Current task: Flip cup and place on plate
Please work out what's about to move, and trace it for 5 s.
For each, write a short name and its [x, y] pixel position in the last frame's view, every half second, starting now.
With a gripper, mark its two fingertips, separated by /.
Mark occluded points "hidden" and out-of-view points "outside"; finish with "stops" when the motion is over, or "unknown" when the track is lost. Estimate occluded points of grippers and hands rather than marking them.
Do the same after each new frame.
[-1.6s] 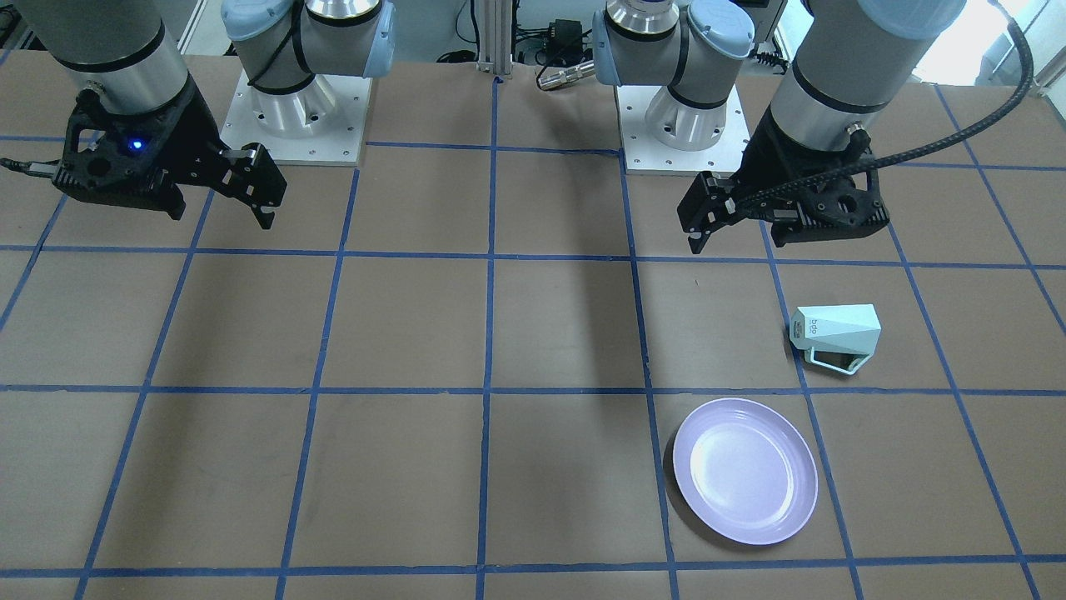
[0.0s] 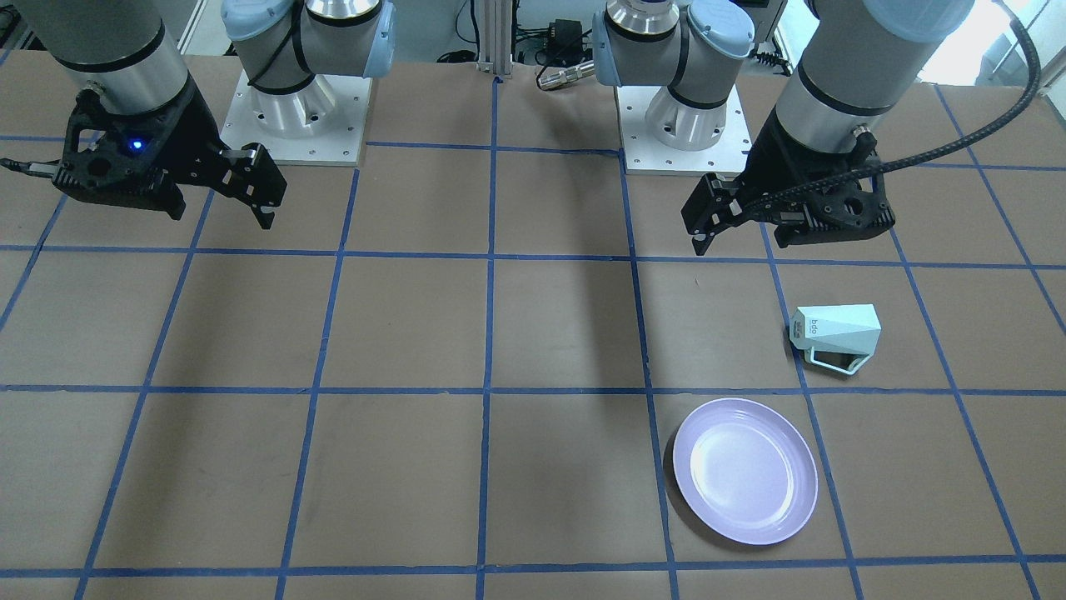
robot's left gripper: [775, 243]/[700, 250] [787, 250]/[714, 260] [842, 261]/[773, 275] [905, 270]/[843, 280] [959, 276]/[906, 277] [974, 287]/[931, 281] [953, 302]/[919, 290] [908, 313]/[882, 300] [883, 320]/[862, 306] [865, 324]/[848, 310] [856, 326]/[842, 313]

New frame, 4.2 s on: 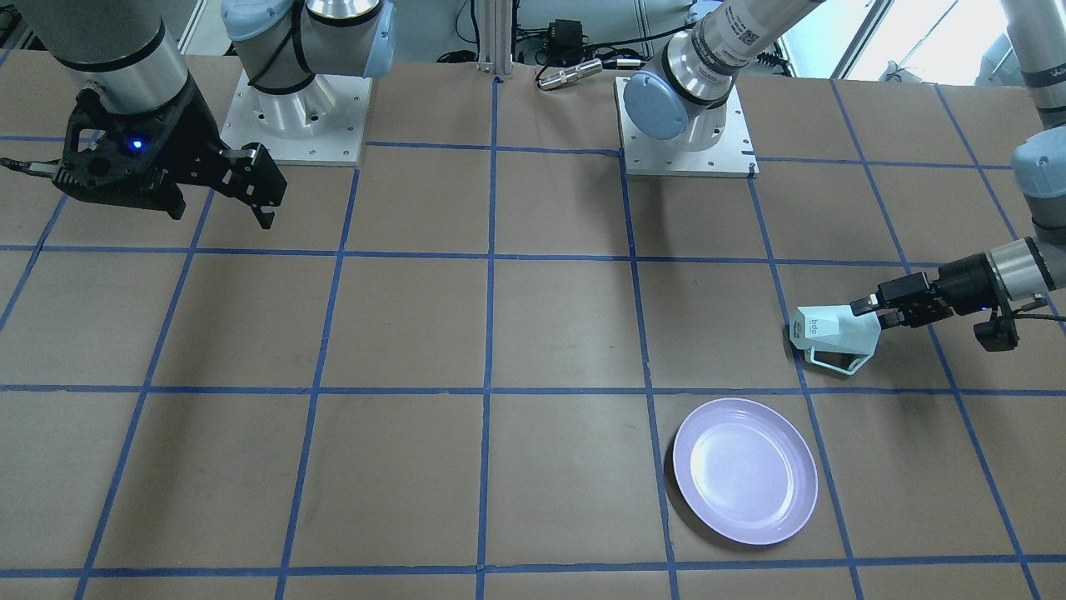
mint faceted cup: [836, 333] [836, 333] [836, 333] [834, 333] [844, 334] [881, 335] [915, 339] [897, 384] [861, 423] [794, 450] [772, 460]
robot's left gripper: [872, 323]/[853, 309] [861, 326]/[845, 312] [849, 327]/[836, 313] [839, 327]/[832, 321] [859, 327]/[856, 325] [890, 330]/[888, 329] [918, 330]/[914, 329] [896, 366]/[889, 365] [838, 407]/[830, 406] [771, 434]/[763, 432] [747, 442]/[740, 440]

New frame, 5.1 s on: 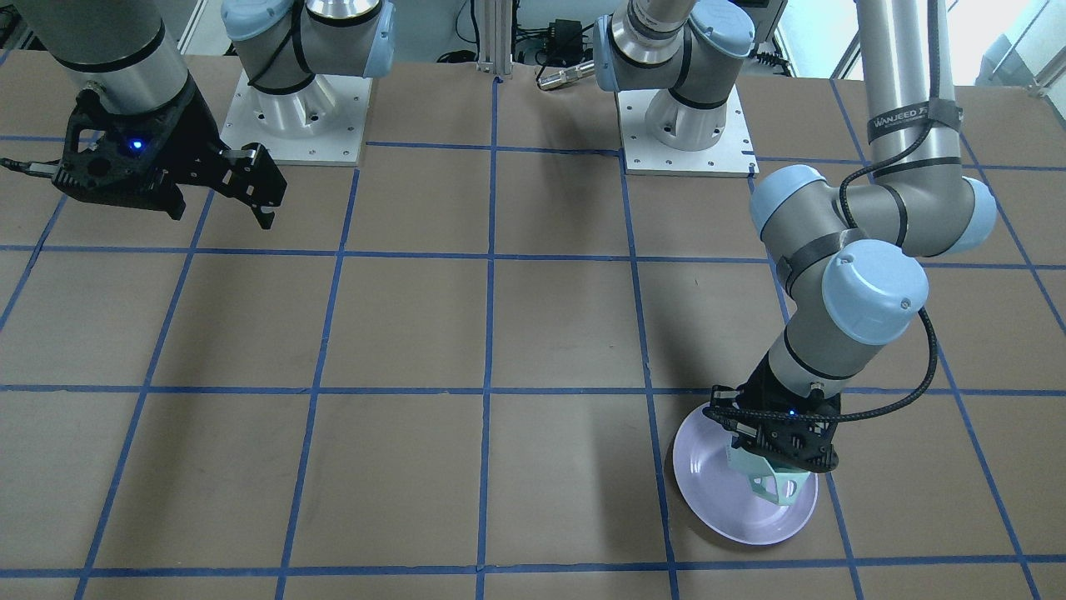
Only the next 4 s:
robot's left gripper: [746, 443]/[738, 441] [739, 444]/[732, 442] [744, 446]/[725, 440] [782, 434]/[714, 416] [801, 388]/[726, 379] [805, 337]/[730, 336] [791, 298]/[716, 300] [777, 265]/[700, 265] [777, 263]/[702, 263]

